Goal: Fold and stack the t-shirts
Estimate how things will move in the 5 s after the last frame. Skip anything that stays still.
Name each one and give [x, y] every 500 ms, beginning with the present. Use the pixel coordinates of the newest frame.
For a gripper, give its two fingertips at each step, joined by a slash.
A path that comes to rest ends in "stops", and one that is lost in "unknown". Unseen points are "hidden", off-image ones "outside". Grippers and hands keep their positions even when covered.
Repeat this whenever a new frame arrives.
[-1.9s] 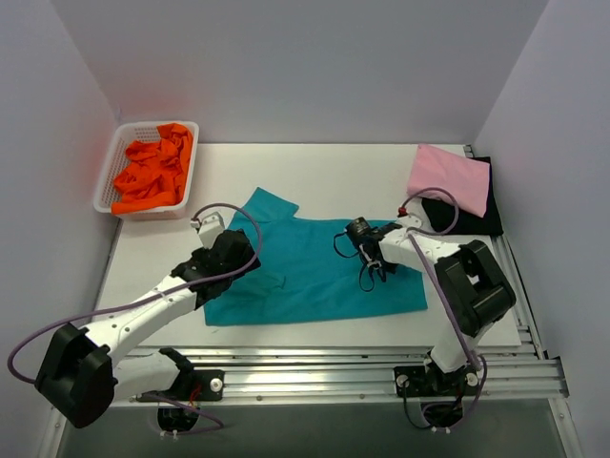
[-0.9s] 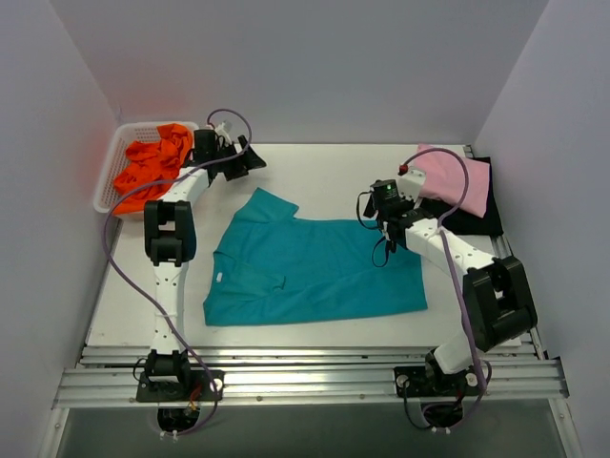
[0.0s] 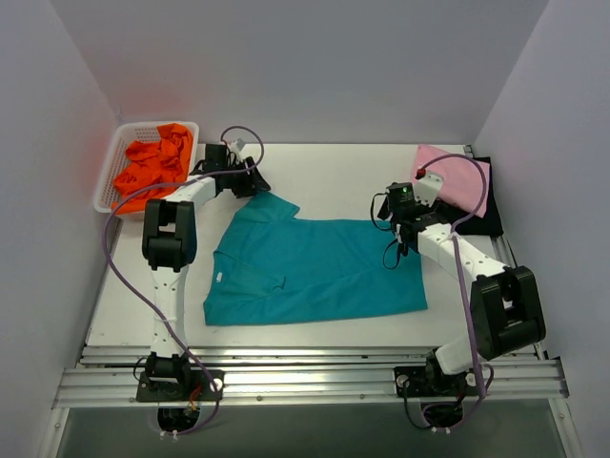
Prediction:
teal t-shirt: [307, 265] [307, 265] [308, 265] [309, 264] [312, 263] [313, 260] [314, 259] [316, 262] [323, 276] stops
robot's left gripper: [259, 193]/[271, 188] [263, 195]/[263, 195] [263, 195]/[263, 195] [263, 195]/[263, 195] [263, 195]/[263, 195] [259, 194]/[259, 194] [256, 182]/[256, 182] [257, 199]/[257, 199] [235, 267]/[267, 267] [238, 267]/[270, 264] [245, 275]/[267, 271]
robot's right gripper: [392, 212]/[420, 227] [400, 218]/[424, 233] [395, 216]/[414, 227] [405, 216]/[417, 224] [411, 217]/[411, 217] [410, 213]/[410, 213] [410, 207]/[410, 207] [415, 210]/[415, 210] [417, 231]/[443, 250] [406, 224]/[432, 241] [408, 248]/[409, 248]

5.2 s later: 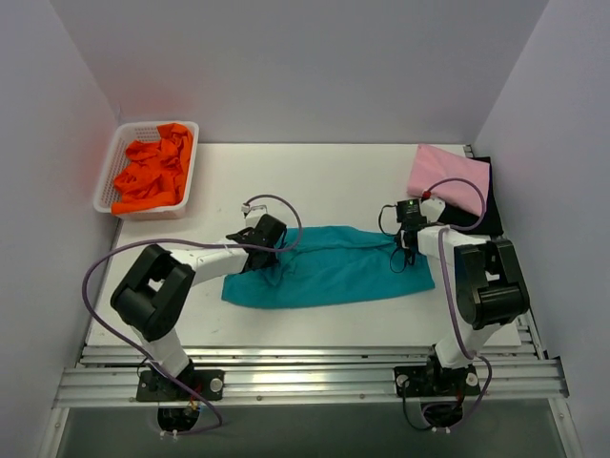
teal t-shirt: [326, 268] [312, 245] [293, 232] [285, 235] stops
robot's left gripper: [265, 261]/[265, 261] [263, 212]/[263, 211] [270, 178]/[273, 177] [267, 158]/[291, 155] [251, 131]/[276, 127] [266, 178]/[286, 172] [270, 173]/[281, 169] [273, 174]/[279, 172] [274, 178]/[274, 178] [266, 160]/[266, 160] [235, 185]/[255, 175]
robot's right gripper: [405, 245]/[405, 245] [390, 252]/[390, 252] [335, 288]/[335, 288] [301, 275]/[333, 284] [314, 230]/[348, 243] [329, 226]/[361, 238] [330, 226]/[362, 238] [334, 227]/[366, 239] [336, 229]/[368, 241] [335, 231]/[366, 242] [333, 233]/[364, 244]

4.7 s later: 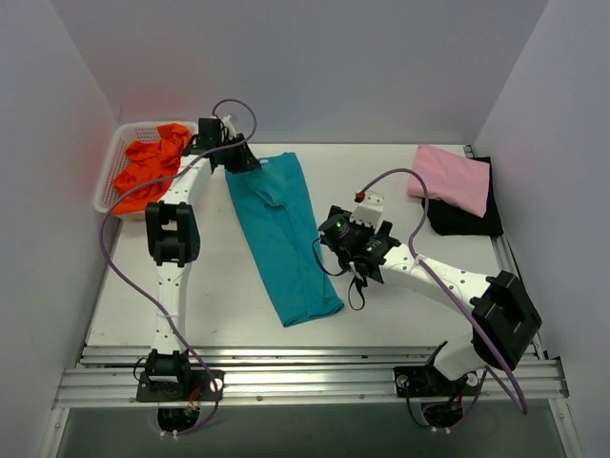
teal t-shirt: [282, 234] [283, 237] [282, 238] [283, 236] [300, 225] [309, 219] [309, 219] [309, 219] [309, 219] [309, 223] [310, 232]
robot's left gripper: [253, 167]/[261, 164] [225, 191]/[247, 179] [221, 212]/[244, 200] [228, 223]/[251, 211] [228, 220]/[251, 208] [230, 219]/[254, 207] [245, 222]/[273, 214] [265, 291]/[295, 287] [275, 290]/[303, 284] [294, 291]/[294, 291] [281, 297]/[281, 297]
robot's right gripper: [334, 231]/[365, 242] [329, 234]/[360, 243] [295, 192]/[323, 198] [290, 182]/[292, 182] [326, 176]/[326, 176] [321, 165]/[345, 174] [340, 198]/[368, 210] [341, 279]/[368, 290] [340, 288]/[348, 291] [345, 290]/[345, 290] [354, 298]/[354, 298]

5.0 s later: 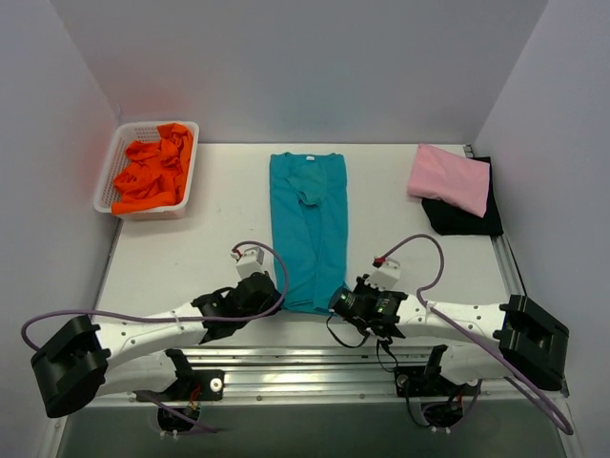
teal t-shirt: [310, 233] [307, 216] [306, 209] [307, 206] [307, 204] [307, 205] [307, 204] [309, 211] [301, 232] [294, 239] [292, 236]
robot's left gripper: [282, 298]/[282, 298] [279, 258]/[279, 258] [276, 220]/[276, 220] [260, 178]/[282, 166] [258, 215]/[282, 204] [269, 252]/[294, 241] [274, 249]/[291, 240] [285, 247]/[285, 247] [272, 264]/[272, 264] [265, 245]/[266, 245] [261, 239]/[261, 238]
robot's right gripper: [354, 299]/[354, 299] [340, 258]/[340, 258] [344, 217]/[344, 217] [329, 170]/[355, 182] [334, 207]/[363, 218] [329, 239]/[356, 248] [336, 238]/[337, 238] [336, 238]/[336, 238] [335, 270]/[335, 270] [332, 237]/[333, 237] [325, 227]/[325, 227]

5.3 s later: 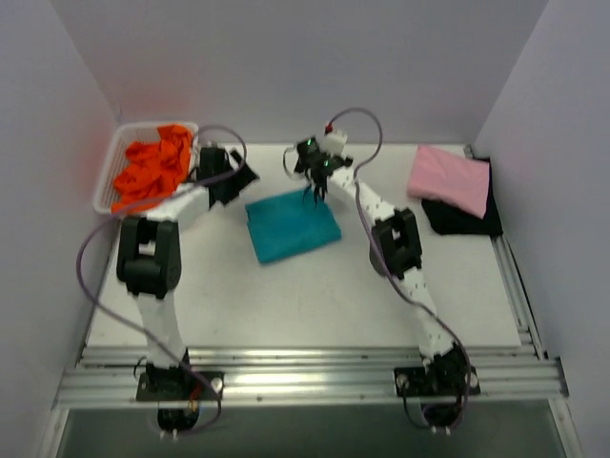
teal t-shirt: [292, 224] [292, 224] [292, 224] [289, 224] [278, 225] [314, 213] [381, 194] [444, 177] [437, 182] stops
robot's left gripper: [239, 195]/[259, 177] [217, 180]/[237, 161] [217, 197]/[240, 181] [217, 200]/[240, 185] [216, 202]/[239, 187] [215, 206]/[238, 191] [215, 205]/[238, 190] [220, 205]/[243, 190] [220, 206]/[243, 192] [220, 208]/[243, 193] [216, 202]/[239, 188]
robot's right gripper: [306, 168]/[332, 180] [333, 180]/[361, 191] [314, 204]/[340, 212] [304, 212]/[328, 219] [298, 222]/[305, 224] [298, 212]/[298, 212] [356, 155]/[356, 155] [476, 179]/[476, 179] [459, 197]/[459, 197] [454, 190]/[475, 209] [443, 153]/[469, 174]

